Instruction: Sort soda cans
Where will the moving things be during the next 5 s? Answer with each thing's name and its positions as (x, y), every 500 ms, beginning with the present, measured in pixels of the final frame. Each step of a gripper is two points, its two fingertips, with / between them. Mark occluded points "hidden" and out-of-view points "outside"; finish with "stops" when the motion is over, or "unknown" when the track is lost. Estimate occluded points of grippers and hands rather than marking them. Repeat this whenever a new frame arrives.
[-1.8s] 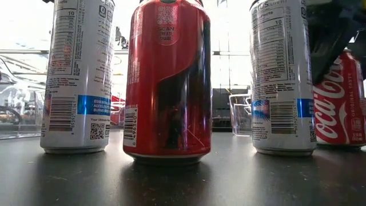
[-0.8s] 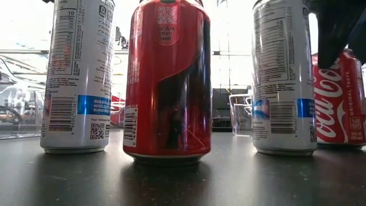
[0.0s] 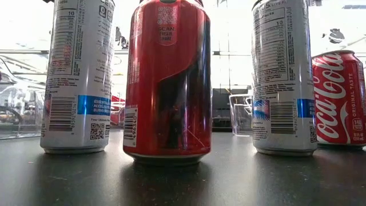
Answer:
clear plastic bin: (86, 111) (86, 111) (86, 111) (86, 111) (86, 111) (86, 111) (86, 111) (86, 111) (87, 111) (91, 108) (102, 103)
robot's left gripper: (116, 31)/(113, 3) (120, 29)/(125, 1) (118, 47)/(133, 25) (115, 37)/(135, 24) (100, 50)/(123, 45) (112, 75)/(131, 72) (105, 100)/(124, 102) (106, 112)/(117, 112) (110, 112)/(110, 112) (117, 108)/(117, 108) (138, 90)/(138, 90)
robot's right gripper: outside outside/(322, 12) (318, 11)/(321, 27) (320, 13)/(321, 26) (319, 9)/(320, 25) (316, 7)/(321, 26) (314, 4)/(323, 26) (314, 1)/(322, 25) outside/(322, 24) stops

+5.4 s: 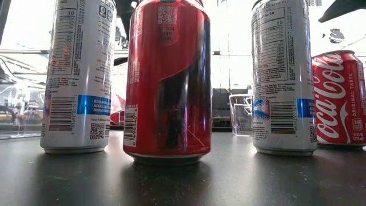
clear plastic bin: (114, 98) (135, 97) (147, 96) (155, 95) (164, 94) (169, 94) (173, 95) (174, 99) (173, 108) stops
robot's left gripper: (151, 79)/(151, 79) (167, 74)/(167, 74) (182, 73)/(182, 73) (202, 88)/(203, 88) (203, 95)/(204, 95) (206, 94)/(208, 94) (210, 93)/(212, 93) (209, 94)/(213, 92) (207, 85)/(219, 82) (202, 43)/(213, 37) (157, 30)/(167, 28)
robot's right gripper: outside/(320, 22) outside/(320, 22) (320, 1)/(317, 21) (331, 5)/(321, 22) (340, 7)/(325, 24) (341, 8)/(324, 24) (341, 12)/(324, 25) (341, 11)/(324, 25) (341, 12)/(324, 25) (336, 13)/(323, 27) (323, 14)/(325, 31)

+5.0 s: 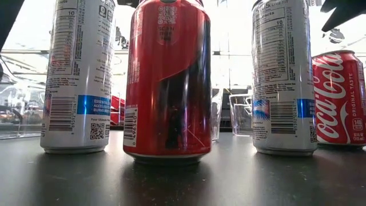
clear plastic bin: (23, 104) (23, 104) (23, 104) (23, 104) (23, 104) (23, 104) (23, 104) (23, 104) (24, 104) (32, 102) (55, 100)
robot's left gripper: (155, 30)/(164, 28) (89, 46)/(98, 46) (65, 44)/(76, 41) (68, 52)/(81, 50) (61, 71)/(74, 72) (58, 99)/(71, 98) (70, 79)/(80, 78) (63, 78)/(72, 78) (51, 95)/(60, 95) (72, 99)/(73, 99) (110, 93)/(110, 93)

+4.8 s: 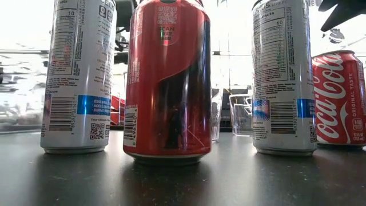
clear plastic bin: (46, 98) (69, 103) stops
robot's left gripper: (98, 95)/(98, 95) (127, 99)/(128, 99) (133, 102)/(134, 102) (132, 101)/(136, 101) (134, 75)/(138, 75) (128, 37)/(131, 35) (126, 30)/(129, 28) (130, 28)/(133, 26) (133, 28)/(134, 26) (115, 32)/(116, 31) (105, 40)/(105, 39)
robot's right gripper: (320, 14)/(323, 31) (321, 16)/(324, 32) (322, 16)/(324, 32) (322, 16)/(324, 32) (321, 14)/(324, 32) (309, 5)/(319, 28) (291, 36)/(315, 46) (285, 37)/(306, 46) (260, 29)/(277, 44) (264, 27)/(285, 38) (284, 32)/(310, 40)

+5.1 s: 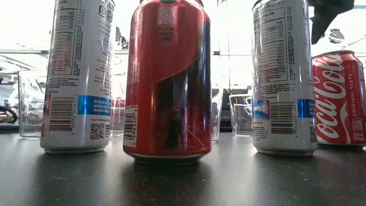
robot's left gripper: (105, 40)/(105, 39) (107, 39)/(107, 38) (107, 39)/(108, 38) (107, 38)/(108, 38) (107, 38)/(108, 38) (106, 39)/(106, 38) (104, 37)/(104, 36) (98, 38)/(98, 37) stops
robot's right gripper: (289, 39)/(314, 46) (295, 67)/(322, 74) (296, 78)/(319, 83) (288, 67)/(306, 73) (254, 16)/(268, 26) (190, 25)/(201, 35) (168, 58)/(180, 64) (157, 72)/(170, 78) (155, 81)/(170, 87) stops

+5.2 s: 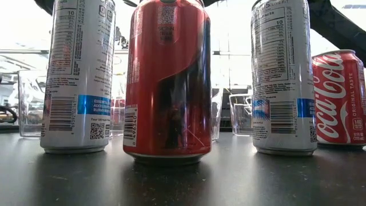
clear plastic bin: (264, 114) (264, 114) (264, 114) (264, 114) (264, 114) (264, 114) (264, 114) (262, 115) (260, 114) (264, 111) (270, 110)
robot's right gripper: (153, 79)/(170, 86) (151, 78)/(171, 86) (160, 45)/(179, 58) (202, 57)/(220, 58) (246, 79)/(267, 78) (268, 102)/(293, 103) (276, 119)/(299, 118) (291, 123)/(293, 122) (293, 120)/(293, 120) (296, 117)/(296, 117) (299, 116)/(299, 116)

